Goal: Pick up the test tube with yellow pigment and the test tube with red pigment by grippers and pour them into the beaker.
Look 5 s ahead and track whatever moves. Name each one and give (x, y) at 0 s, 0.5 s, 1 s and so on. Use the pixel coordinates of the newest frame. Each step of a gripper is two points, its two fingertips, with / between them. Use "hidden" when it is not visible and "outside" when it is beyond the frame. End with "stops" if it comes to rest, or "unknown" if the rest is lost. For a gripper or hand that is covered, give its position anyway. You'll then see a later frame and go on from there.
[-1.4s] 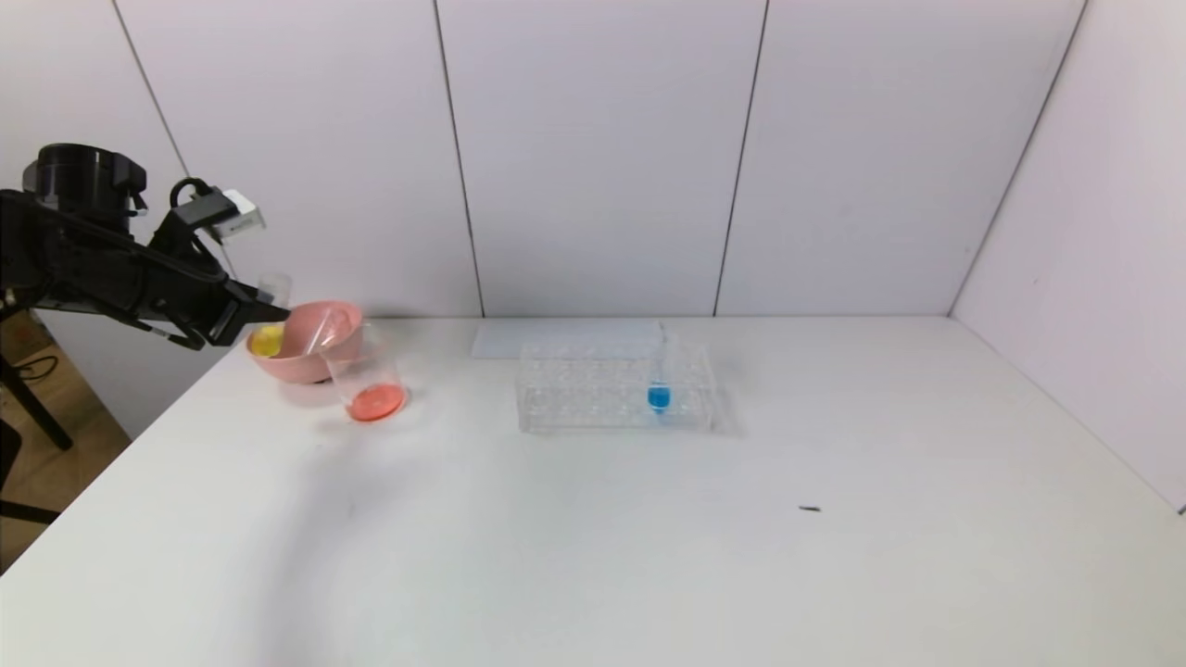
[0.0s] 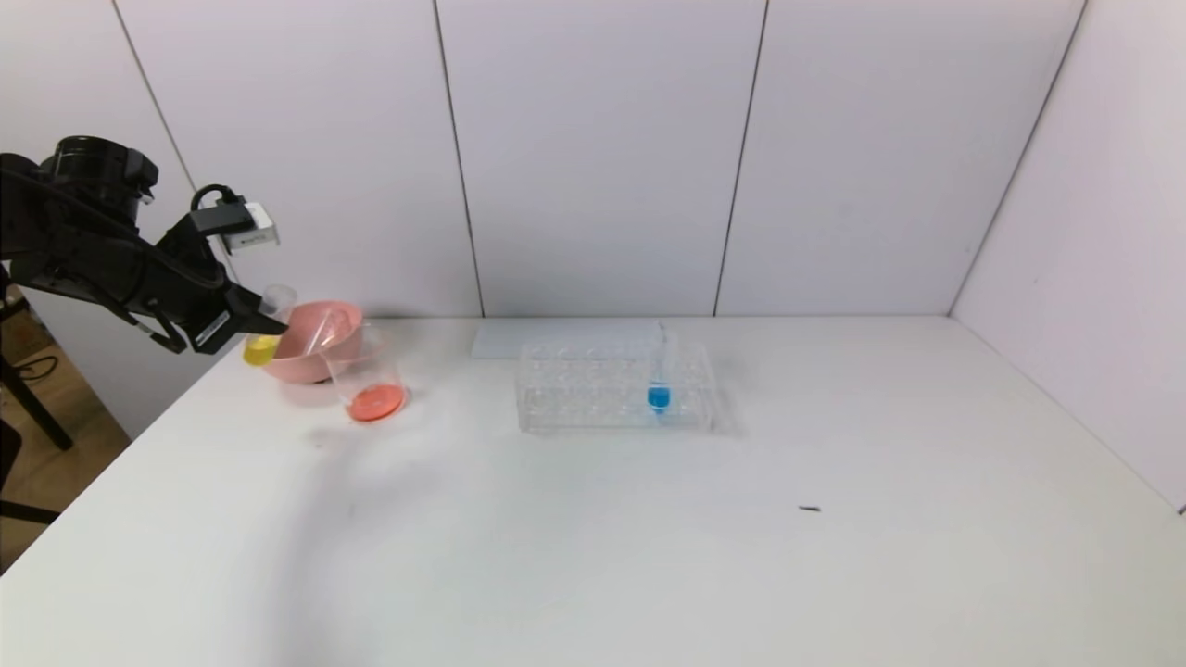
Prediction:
test tube with yellow pigment: (269, 326) (265, 326) (261, 326) (263, 327) (270, 327) (278, 325) (283, 327) (285, 330) stops
robot's left gripper: (271, 313)/(279, 326) (264, 310)/(272, 323) (262, 315)/(267, 330) (266, 316)/(269, 331) (276, 315)/(279, 330) (284, 312)/(287, 327) (292, 314)/(295, 329) stops

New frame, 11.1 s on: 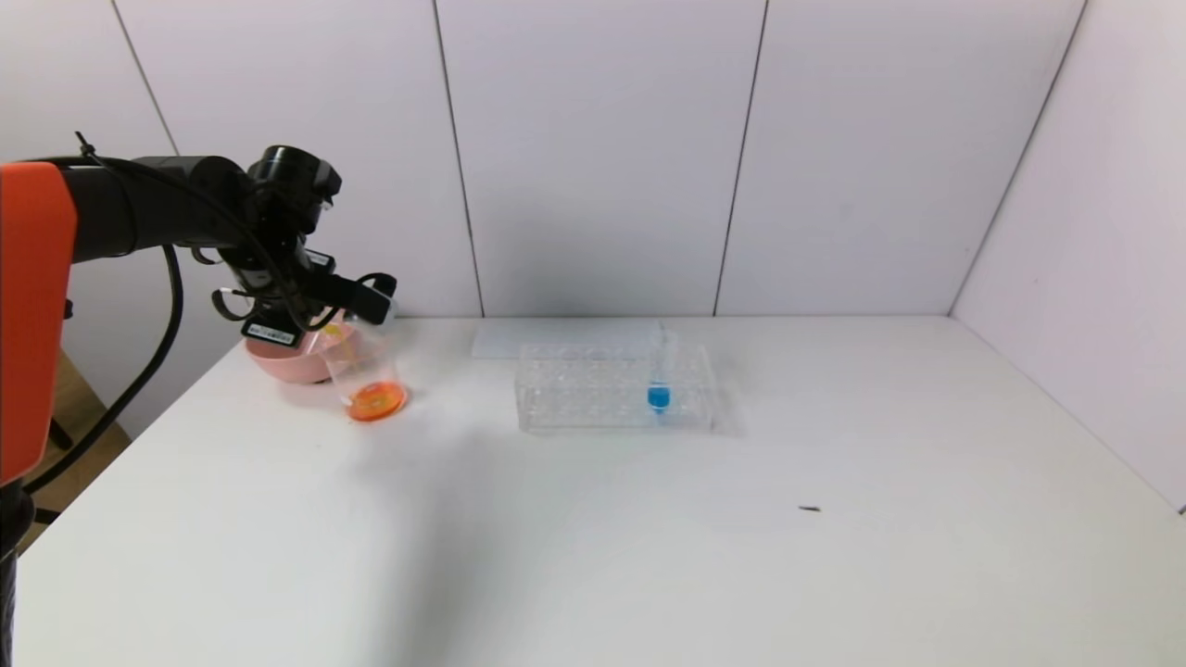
test tube with yellow pigment: (321, 322) (322, 320) (322, 319) (322, 318) (322, 317) (323, 316) (327, 312) (329, 307) (312, 305) (293, 301) (296, 286)
robot's left gripper: (309, 312)/(303, 328) (309, 309)/(302, 325) (308, 309)/(300, 324) (309, 308)/(301, 323) (307, 307)/(299, 323) (307, 304)/(299, 320) (314, 302)/(308, 318) (320, 300)/(318, 317) (302, 297)/(307, 313) (296, 285)/(307, 298) (293, 266)/(310, 274)

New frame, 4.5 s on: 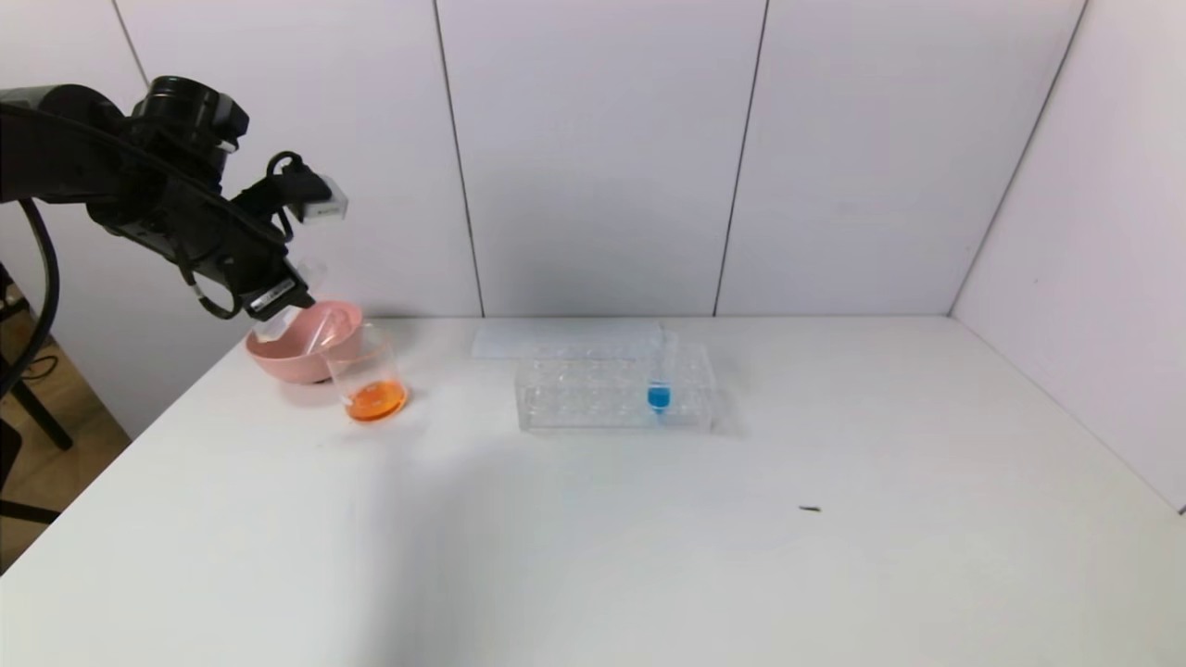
test tube with yellow pigment: (293, 302) (296, 287) (299, 271) (298, 264) (296, 261) (293, 261) (295, 268) (305, 279) (315, 290) (323, 301) (326, 313)
robot's left gripper: (296, 286)/(306, 299) (294, 268)/(310, 275) (294, 250)/(312, 255) (287, 244)/(306, 247) (282, 249)/(300, 250) (281, 249)/(299, 250) (278, 243)/(296, 243) (289, 255)/(306, 255) (297, 268)/(314, 267) (305, 285)/(321, 284) (308, 294)/(323, 293)

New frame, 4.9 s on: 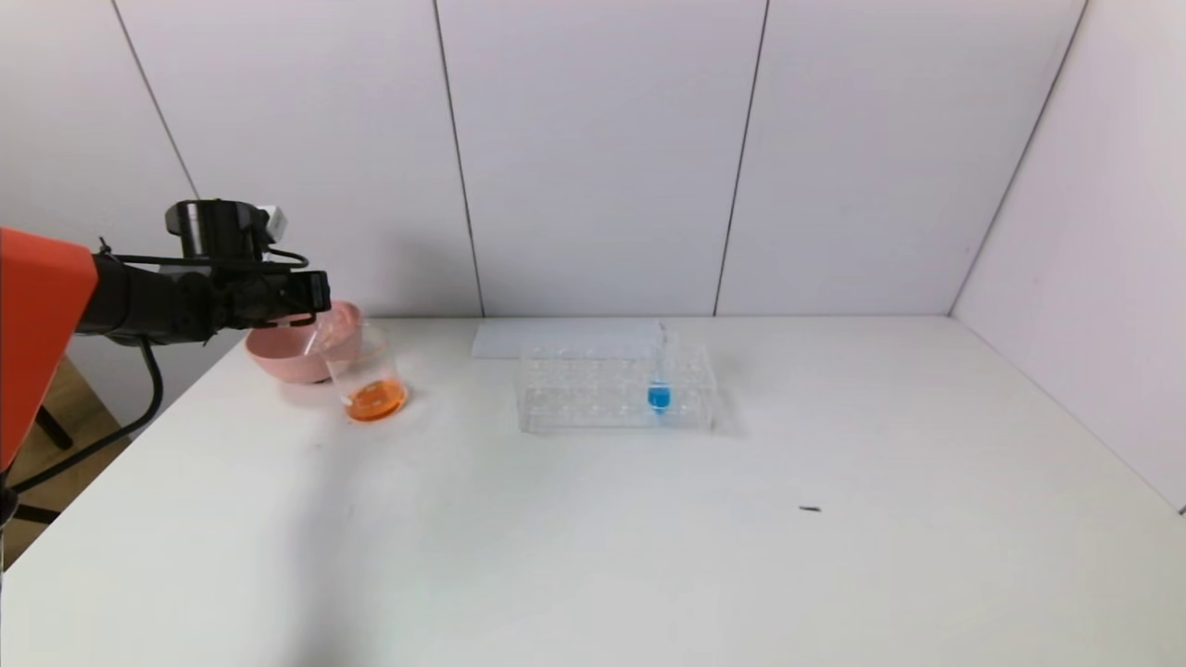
test tube with yellow pigment: (326, 309) (324, 322) (315, 333) stops
robot's left gripper: (308, 292)/(323, 291) (302, 296)/(328, 294) (280, 297)/(346, 291) (273, 289)/(342, 283) (262, 281)/(335, 276) (246, 270)/(325, 266) (218, 246)/(309, 247) (163, 219)/(271, 224) (72, 225)/(201, 230) outside/(97, 264) outside

